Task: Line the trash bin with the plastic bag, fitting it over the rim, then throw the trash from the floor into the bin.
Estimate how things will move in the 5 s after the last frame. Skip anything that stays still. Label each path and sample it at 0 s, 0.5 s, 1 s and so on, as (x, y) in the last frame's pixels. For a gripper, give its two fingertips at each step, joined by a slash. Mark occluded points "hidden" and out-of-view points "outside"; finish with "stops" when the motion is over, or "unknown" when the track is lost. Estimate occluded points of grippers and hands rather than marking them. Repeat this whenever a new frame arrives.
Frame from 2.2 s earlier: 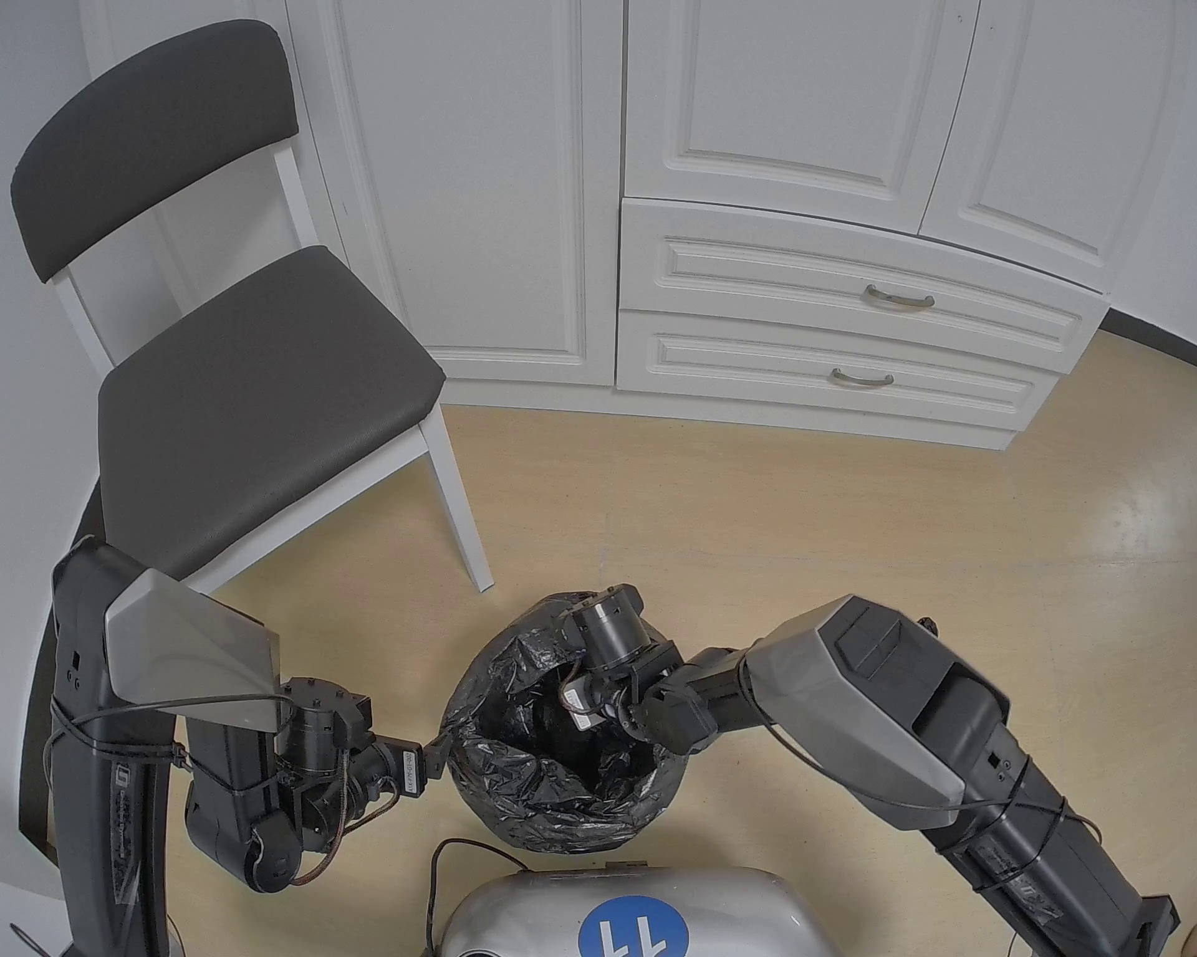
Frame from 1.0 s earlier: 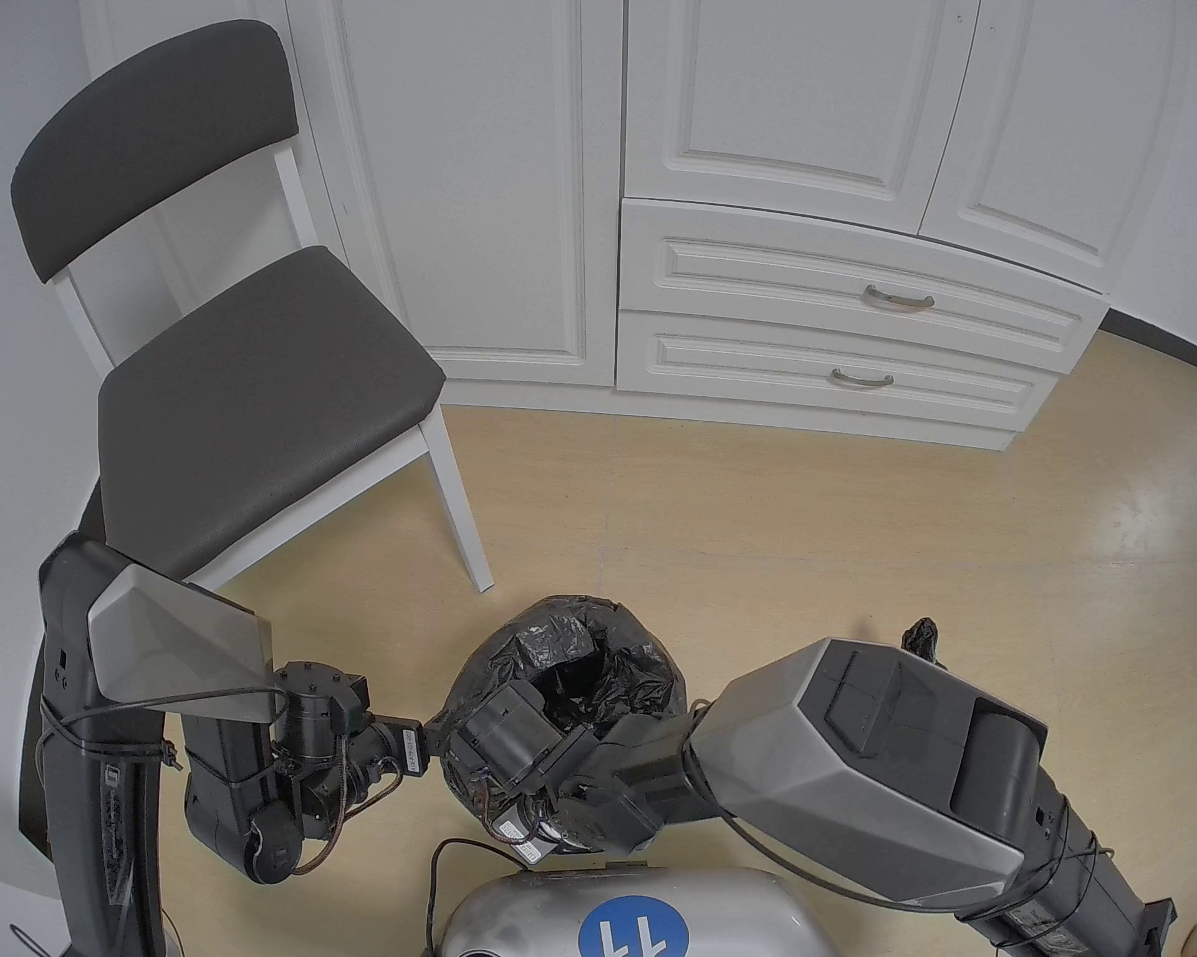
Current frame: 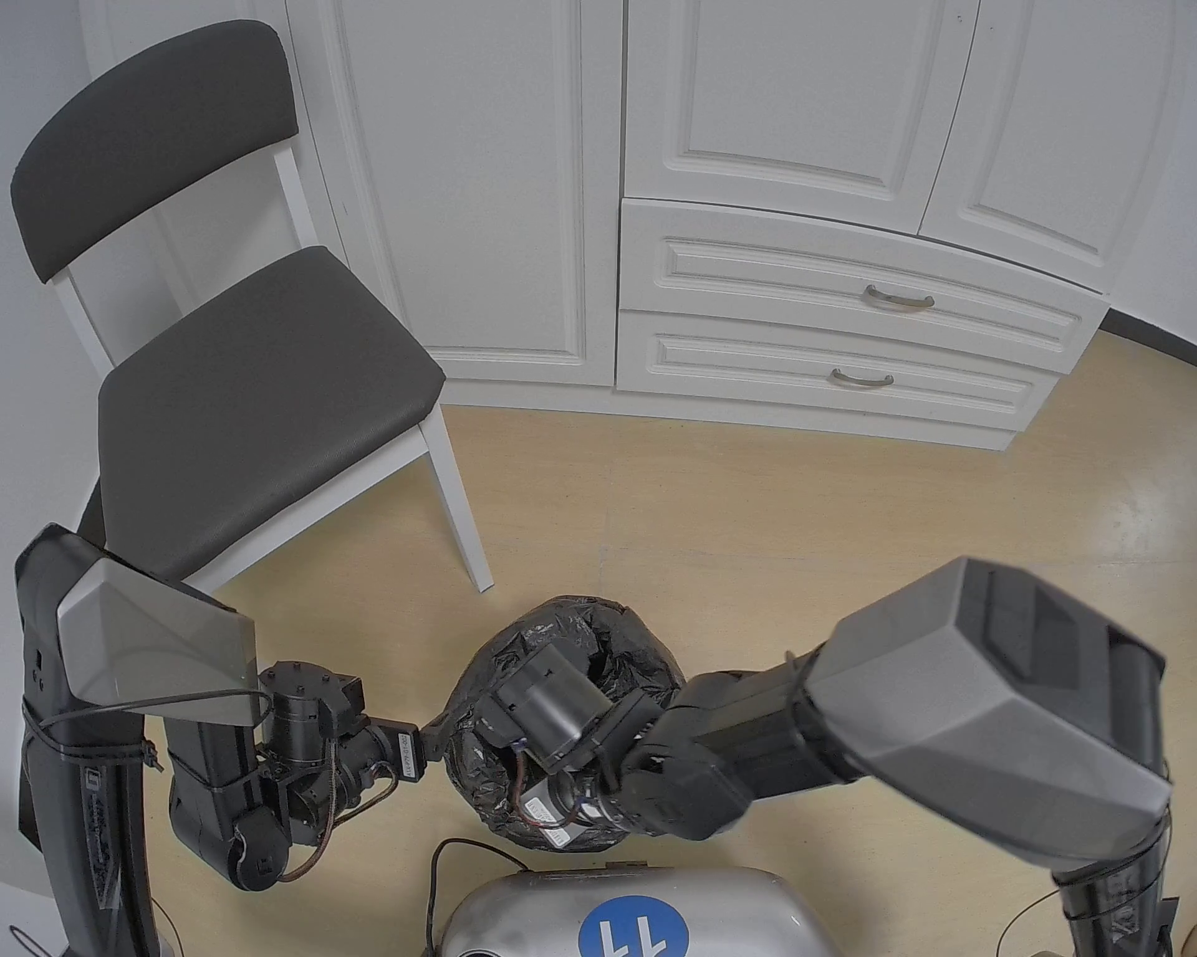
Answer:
robot's left gripper: (358, 705)/(445, 718) (338, 732)/(429, 753) (294, 699)/(388, 714) (262, 639)/(362, 665) (289, 663)/(392, 700) (378, 711)/(470, 746) (429, 656)/(513, 689) (451, 625)/(527, 655) (435, 613)/(512, 638) (470, 655)/(545, 694) (433, 646)/(507, 681)
robot's right gripper: (565, 782)/(569, 779) (574, 807)/(673, 737) (705, 724)/(815, 650) (878, 607)/(990, 536) (908, 632)/(1015, 553) (915, 636)/(1019, 563) (917, 639)/(1019, 567) (922, 632)/(1023, 563) stops

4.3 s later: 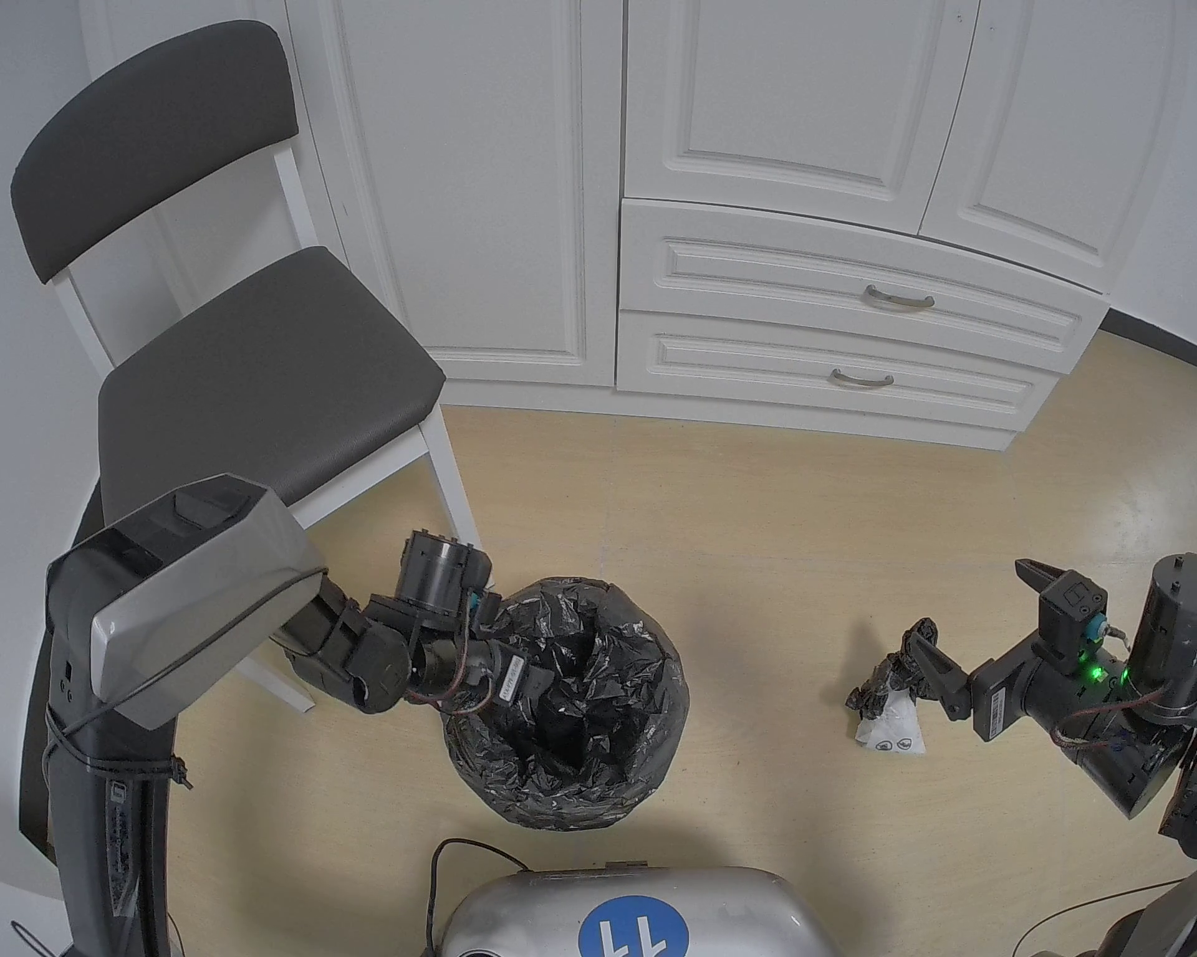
robot's left gripper: (466, 639)/(544, 673) (449, 647)/(523, 683) (409, 633)/(485, 665) (419, 627)/(498, 662) (392, 685)/(473, 722) (398, 668)/(483, 704) (368, 658)/(461, 698) (292, 648)/(399, 694) (247, 647)/(354, 697) (233, 649)/(335, 696) (233, 643)/(334, 688)
robot's right gripper: (919, 636)/(1018, 567) (926, 632)/(1024, 564) (925, 633)/(1023, 565) (933, 624)/(1032, 557) (956, 612)/(1055, 542) (972, 594)/(1070, 526) (1013, 560)/(1105, 508) (975, 621)/(1050, 592) (911, 600)/(975, 600) (899, 597)/(953, 603) (891, 675)/(942, 679)

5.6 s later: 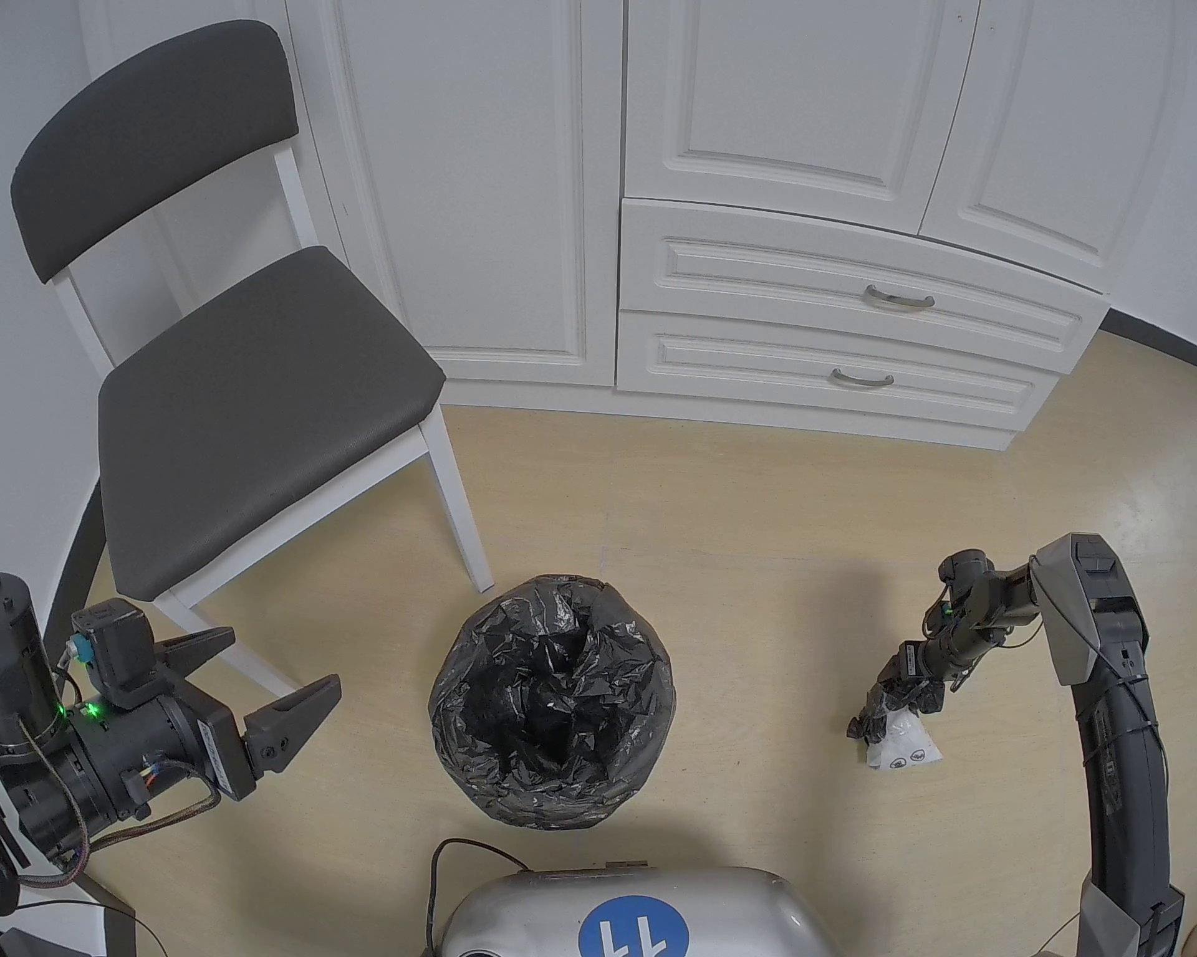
crumpled black and white trash: (898, 712) (906, 689) (928, 641) (962, 560) (960, 548) (948, 555) (919, 557) (817, 538) (696, 556) (573, 620) (558, 648)
robot's left gripper: (232, 636)/(333, 681) (232, 636)/(334, 681) (212, 617)/(316, 672) (150, 565)/(251, 618) (101, 537)/(200, 585) (86, 535)/(184, 577) (55, 538)/(152, 578) (20, 546)/(112, 583) stops
robot's right gripper: (885, 682)/(930, 683) (911, 655)/(914, 655) (937, 592)/(940, 593) (961, 506)/(964, 506) (1045, 453)/(1047, 450) (1058, 426)/(1059, 422) (967, 477)/(969, 471) (866, 481)/(870, 475) (702, 493)/(710, 489) (581, 574)/(588, 572) (546, 605)/(552, 604)

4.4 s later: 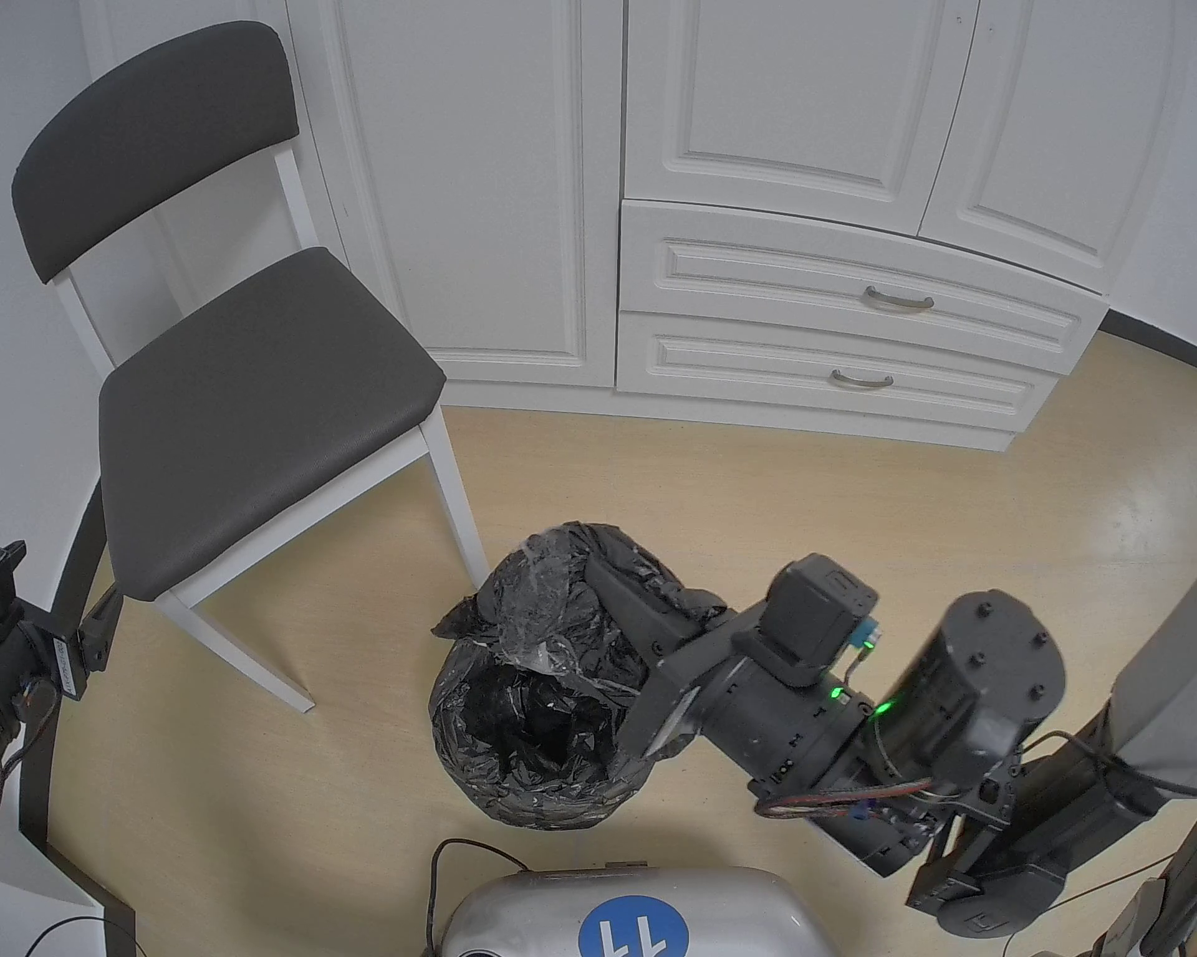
crumpled black and white trash: (576, 615) (561, 642) (545, 669) (569, 682) (591, 692) (588, 703) (574, 715) (569, 714) (570, 705) stops
robot's left gripper: (22, 549)/(114, 587) (26, 551)/(117, 589) (34, 556)/(126, 594) (41, 562)/(132, 602) (42, 564)/(133, 606) (42, 566)/(134, 608) (42, 568)/(134, 612) (44, 572)/(136, 620) stops
robot's right gripper: (592, 565)/(599, 563) (552, 591)/(558, 591) (536, 633)/(541, 633) (573, 646)/(578, 646) (605, 667)/(610, 666) (572, 648)/(577, 648) (580, 680)/(585, 680) (594, 703)/(599, 704) (585, 653)/(590, 655) (588, 653)/(593, 655) (601, 634)/(606, 636)

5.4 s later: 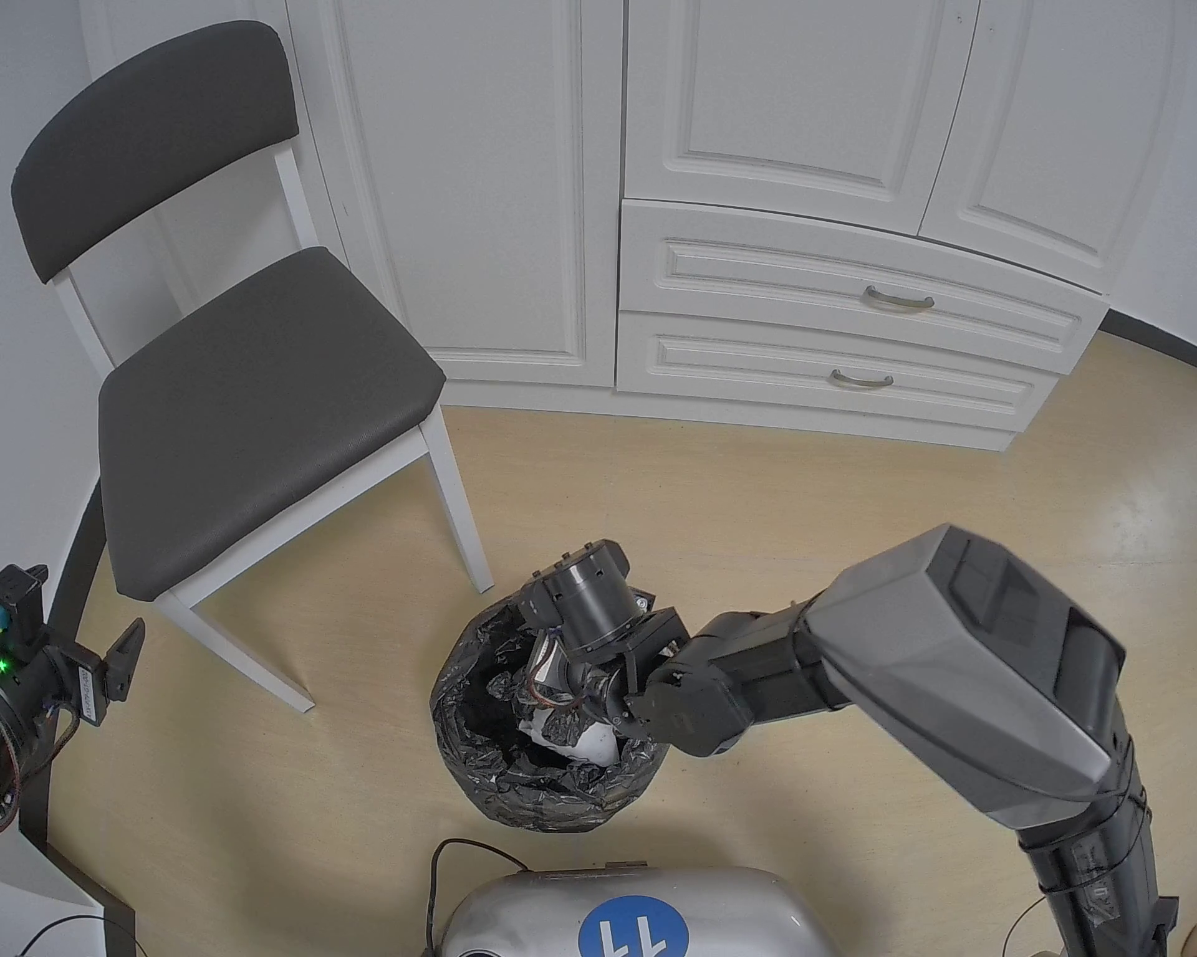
robot's left gripper: (45, 574)/(136, 623) (45, 575)/(136, 624) (47, 577)/(139, 626) (60, 588)/(155, 639) (20, 559)/(115, 605) outside/(55, 664) outside/(10, 653) outside outside/(26, 746) (27, 767)/(120, 814) (43, 785)/(137, 830)
robot's right gripper: (572, 654)/(578, 656) (557, 662)/(593, 674) (537, 638)/(627, 668) (600, 620)/(700, 627) (770, 534)/(871, 506) (1003, 519)/(1083, 490) (1190, 555)/outside outside (1184, 747)/outside (1156, 772)/outside (1139, 789)/(1195, 758)

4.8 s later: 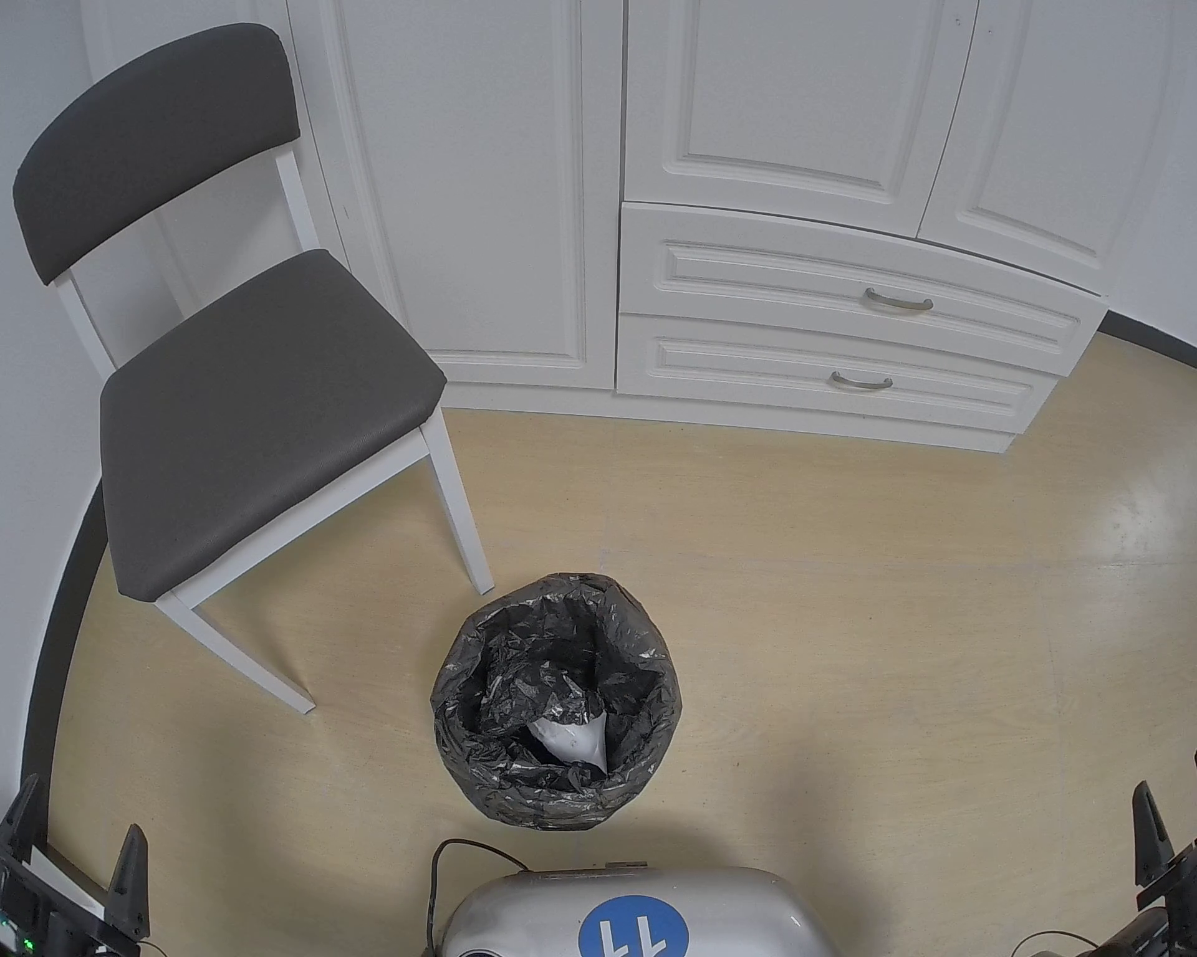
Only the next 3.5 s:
robot's left gripper: (41, 781)/(135, 827) (36, 791)/(125, 824) (54, 798)/(146, 841) (62, 801)/(155, 856) (56, 802)/(145, 850) stops
robot's right gripper: (1142, 786)/outside (1142, 786)/outside (1135, 793)/outside (1137, 791)/outside (1146, 782)/outside (1107, 823)/(1173, 776) stops

